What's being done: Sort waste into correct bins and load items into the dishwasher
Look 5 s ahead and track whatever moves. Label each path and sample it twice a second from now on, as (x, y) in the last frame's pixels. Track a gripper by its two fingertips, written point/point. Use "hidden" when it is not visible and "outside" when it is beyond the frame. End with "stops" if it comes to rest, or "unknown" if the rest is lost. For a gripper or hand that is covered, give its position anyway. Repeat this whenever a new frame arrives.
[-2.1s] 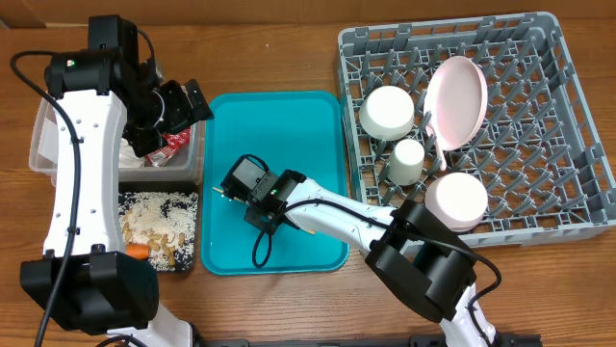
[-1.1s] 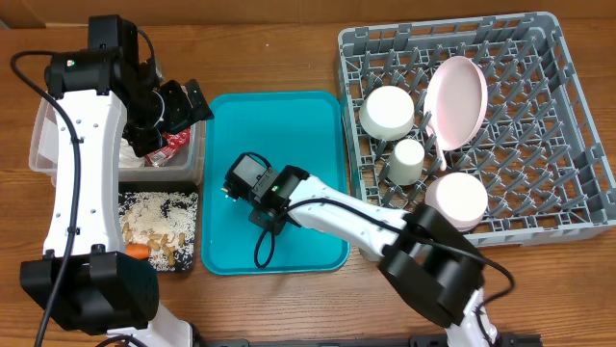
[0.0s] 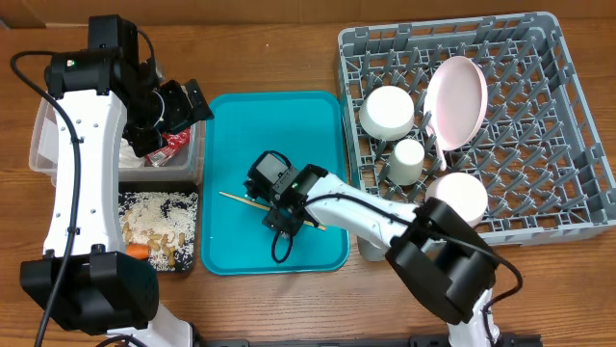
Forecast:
wooden chopstick: (272, 210) (273, 208) (274, 206) (280, 210) (287, 215) (287, 214) (287, 203) (319, 175) (383, 135) (430, 114) (426, 132)
robot's right gripper: (286, 223)/(301, 197) (293, 211)/(294, 209) (298, 215)/(298, 214) (302, 218)/(302, 218) (309, 226)/(309, 226) (307, 226)/(307, 226) (302, 218)/(302, 218) (330, 190)/(330, 190) (398, 153)/(398, 153) (436, 137)/(436, 137) (421, 146)/(447, 141)

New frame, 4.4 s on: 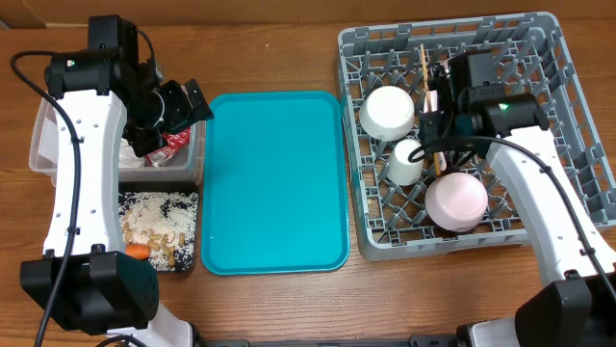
wooden chopstick: (430, 110) (427, 128) (424, 147) (423, 154) stops
robot's right gripper: (435, 135)/(435, 134) (421, 146)/(447, 140) (404, 133)/(452, 123) (397, 126)/(446, 113) (396, 126)/(445, 113) (396, 126)/(445, 113) (400, 127)/(450, 112) (454, 182)/(527, 156) (456, 217)/(530, 191) (431, 214)/(494, 187) (429, 200)/(486, 180)

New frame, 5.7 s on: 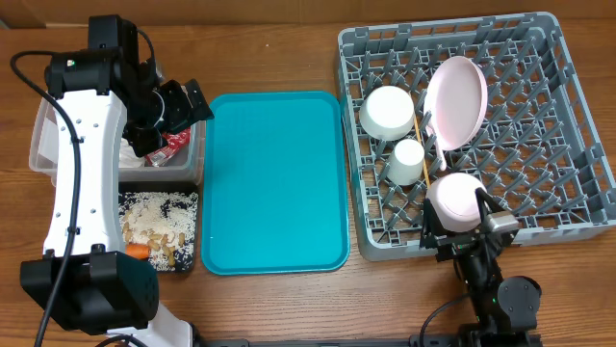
robot's left gripper: (169, 143)/(211, 115) (169, 143)/(211, 115) (169, 143)/(211, 115) (169, 143)/(211, 115) (181, 141)/(225, 116) (191, 147)/(247, 136) (164, 199)/(224, 198) (191, 234)/(239, 228) (205, 195)/(247, 200) (203, 206)/(243, 208) (182, 204)/(231, 207)

